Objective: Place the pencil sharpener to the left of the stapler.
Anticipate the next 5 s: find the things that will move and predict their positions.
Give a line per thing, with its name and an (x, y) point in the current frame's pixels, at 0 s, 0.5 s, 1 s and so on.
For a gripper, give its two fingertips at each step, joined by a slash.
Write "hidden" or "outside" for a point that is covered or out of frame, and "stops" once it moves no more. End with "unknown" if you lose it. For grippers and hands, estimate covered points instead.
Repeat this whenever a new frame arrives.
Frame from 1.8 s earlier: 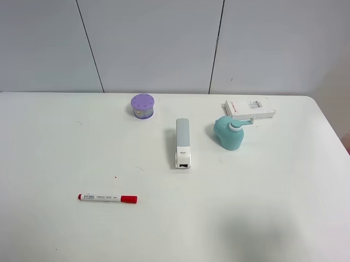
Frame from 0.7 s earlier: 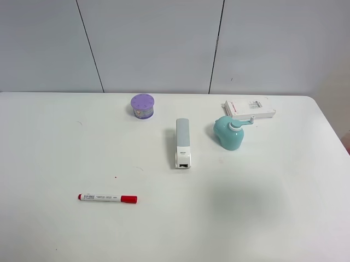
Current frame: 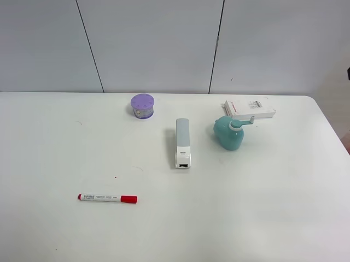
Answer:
teal crank pencil sharpener: (230, 133) (230, 133) (230, 133) (230, 133) (230, 133) (230, 133) (230, 131) (229, 122) (229, 113) (223, 95) (176, 102)
black robot gripper: outside outside (250, 92)/(286, 83) (228, 116)/(258, 104) (226, 124)/(252, 110) (222, 130)/(247, 115) (219, 132)/(243, 118) (219, 125)/(241, 112) (219, 118)/(240, 105) (213, 101)/(233, 88) (167, 110)/(185, 96)

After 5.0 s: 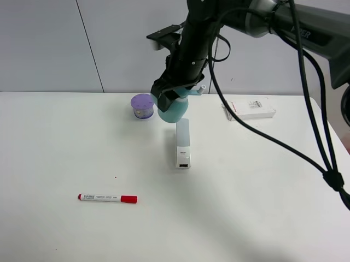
teal crank pencil sharpener: (172, 104) (161, 133) (154, 134) (152, 135) (153, 137) (153, 142) (153, 144) stops
black robot gripper: (163, 111)/(180, 97) (156, 144)/(165, 125) (150, 146)/(158, 126) (149, 146)/(155, 127) (151, 149)/(155, 129) (151, 154)/(156, 135) (151, 156)/(155, 136) (151, 156)/(155, 136) (146, 158)/(159, 131) (141, 133)/(157, 105) (150, 94)/(177, 68)

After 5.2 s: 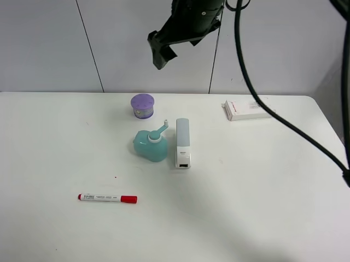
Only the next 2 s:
black robot gripper: (159, 69)/(194, 45) (221, 106)/(258, 85) outside outside outside

